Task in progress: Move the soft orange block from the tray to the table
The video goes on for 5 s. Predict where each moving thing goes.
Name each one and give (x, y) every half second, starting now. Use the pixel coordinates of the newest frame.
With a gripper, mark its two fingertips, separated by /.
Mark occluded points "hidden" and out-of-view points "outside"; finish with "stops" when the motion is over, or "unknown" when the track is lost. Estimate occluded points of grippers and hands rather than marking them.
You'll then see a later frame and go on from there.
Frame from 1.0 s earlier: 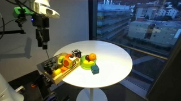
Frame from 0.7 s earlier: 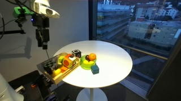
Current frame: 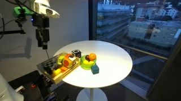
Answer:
gripper: (44, 50)/(40, 47) (45, 49)/(41, 47) (52, 47)/(47, 45) (60, 47)/(54, 44) (65, 50)/(59, 47) (70, 52)/(63, 49) (70, 56)/(63, 53) (71, 60)/(63, 57) (71, 60)/(67, 59) (70, 60)/(68, 59) (70, 58)/(68, 58)

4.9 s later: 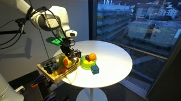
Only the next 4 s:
soft orange block: (70, 61) (73, 60) (76, 65) (75, 69) (73, 72) (72, 75) stops
gripper: (69, 59)/(68, 58) (72, 58)/(71, 57) (75, 63)/(74, 62) (78, 65)/(77, 65) (80, 67)/(76, 65) (81, 67)/(74, 63) (74, 67)/(68, 63) (68, 61)/(62, 58) (61, 51)/(55, 48)

